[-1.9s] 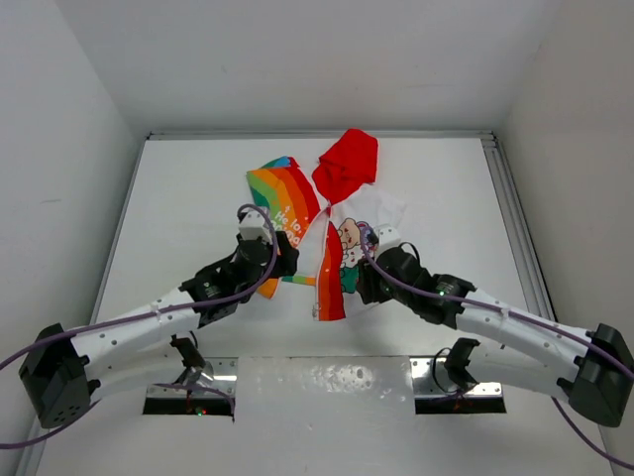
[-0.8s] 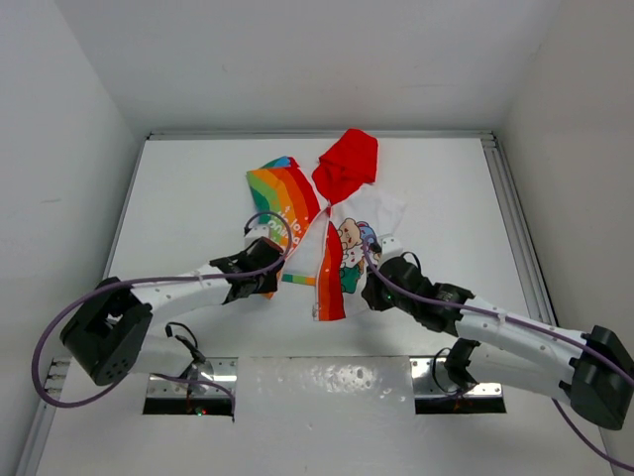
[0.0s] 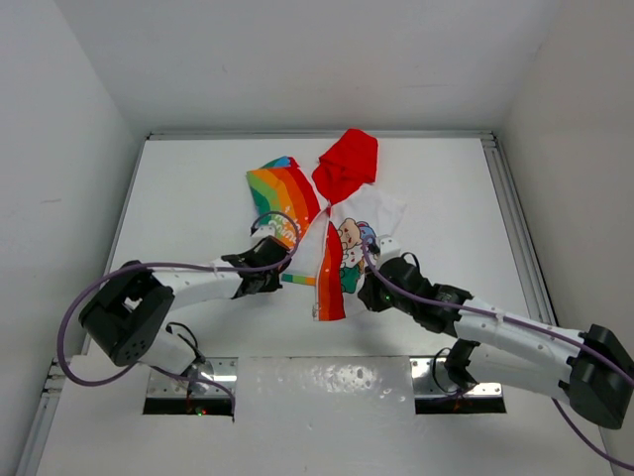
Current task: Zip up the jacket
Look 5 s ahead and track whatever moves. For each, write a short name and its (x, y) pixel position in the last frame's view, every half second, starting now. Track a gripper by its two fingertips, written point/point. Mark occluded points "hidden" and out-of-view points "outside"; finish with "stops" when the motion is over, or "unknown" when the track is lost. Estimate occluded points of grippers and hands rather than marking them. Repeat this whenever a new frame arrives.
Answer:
robot's left gripper: (271, 281)/(271, 281) (290, 260)/(290, 260) (288, 261)/(288, 261) (290, 264)/(290, 264) (290, 263)/(290, 263) (284, 266)/(292, 264) (289, 273)/(295, 271) (284, 270)/(289, 267) (286, 269)/(286, 269) (283, 267)/(283, 267) (280, 249)/(280, 249)
robot's right gripper: (359, 293)/(362, 292) (329, 286)/(344, 282) (301, 272)/(312, 273) (293, 267)/(299, 270) (295, 264)/(296, 265) (297, 262)/(297, 262) (290, 262)/(290, 262) (290, 266)/(290, 266) (292, 268)/(292, 268) (291, 267)/(295, 269) (305, 268)/(316, 267)

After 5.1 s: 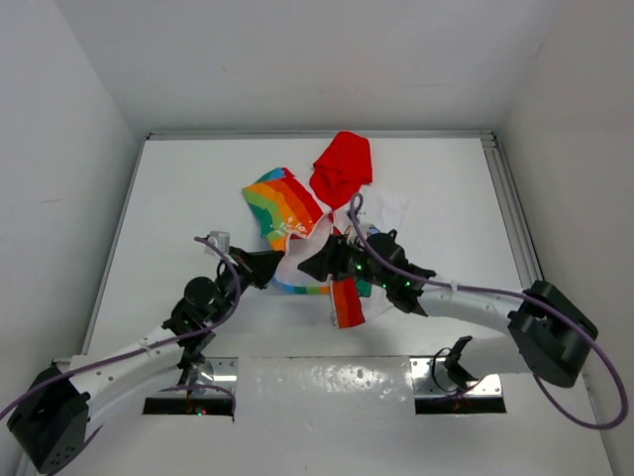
robot's left gripper: (281, 249)/(281, 249) (281, 250)/(281, 250) (285, 255)/(285, 255) (282, 257)/(290, 261) (277, 250)/(288, 254) (289, 251)/(295, 253) (288, 247)/(295, 250) (290, 248)/(294, 250) (291, 249)/(291, 249) (285, 249)/(285, 249) (290, 253)/(290, 253)
robot's right gripper: (300, 264)/(312, 262) (280, 249)/(290, 248) (280, 244)/(284, 244) (283, 240)/(283, 240) (287, 243)/(287, 243) (287, 242)/(287, 242) (288, 240)/(288, 240) (288, 240)/(288, 240) (289, 240)/(289, 240) (320, 249)/(332, 247) (364, 313)/(369, 312)

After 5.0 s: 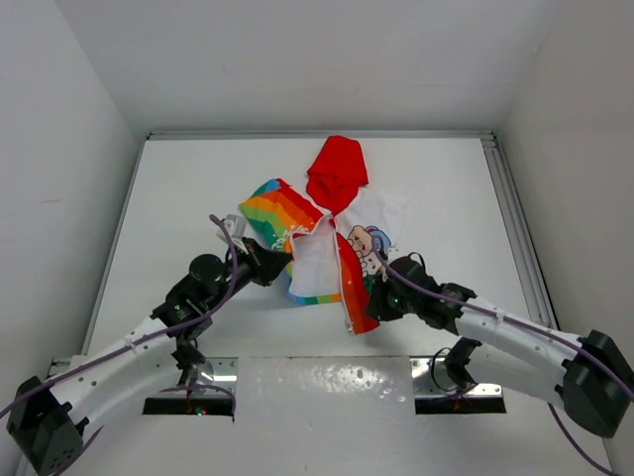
robot's left gripper: (289, 252)/(289, 252) (289, 254)/(289, 254) (289, 254)/(289, 254) (287, 254)/(287, 254) (286, 254)/(286, 254) (287, 254)/(287, 254) (284, 245)/(284, 245) (291, 246)/(291, 246) (299, 246)/(299, 246) stops
robot's right gripper: (365, 311)/(369, 310) (360, 326)/(368, 322) (357, 325)/(368, 319) (358, 325)/(362, 323) (359, 324)/(364, 322) (358, 324)/(358, 324) (325, 257)/(325, 257) (332, 268)/(332, 268) (327, 257)/(327, 257) stops

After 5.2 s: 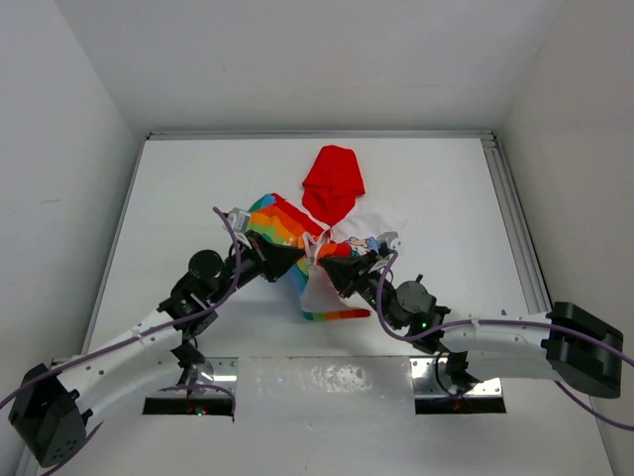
robot's left gripper: (302, 248)/(302, 248) (302, 248)/(302, 248) (302, 248)/(302, 248) (303, 250)/(303, 250) (303, 253)/(303, 253) (301, 258)/(301, 258) (301, 266)/(301, 266) (301, 275)/(301, 275) (305, 278)/(305, 278) stops
robot's right gripper: (322, 257)/(322, 257) (322, 257)/(322, 257) (322, 256)/(322, 256) (321, 255)/(321, 255) (319, 253)/(319, 253) (308, 247)/(308, 247) (313, 242)/(313, 242) (311, 248)/(311, 248) (319, 301)/(326, 298) (312, 301)/(320, 299) (308, 297)/(317, 295)

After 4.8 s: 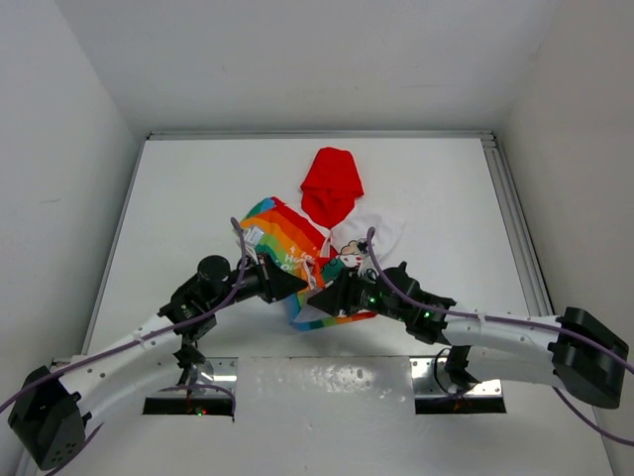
rainbow and white jacket with red hood: (323, 244) (323, 245) (323, 245) (323, 245) (322, 246) (322, 246) (320, 246) (324, 238) (338, 210) (348, 195) (352, 195)
robot's left gripper: (306, 281)/(306, 281) (306, 282)/(306, 282) (306, 283)/(306, 283) (306, 284)/(306, 284) (303, 287)/(303, 287) (298, 287)/(298, 287) (299, 293)/(299, 293) (299, 289)/(299, 289) (275, 272)/(275, 272) (266, 257)/(273, 258) (254, 234)/(276, 233)
robot's right gripper: (309, 299)/(317, 297) (309, 294)/(317, 293) (312, 293)/(316, 292) (315, 294)/(315, 294) (310, 295)/(310, 295) (299, 280)/(299, 280) (292, 247)/(292, 247) (329, 163)/(329, 163) (370, 126)/(370, 126) (342, 168)/(358, 179) (375, 193)/(398, 196)

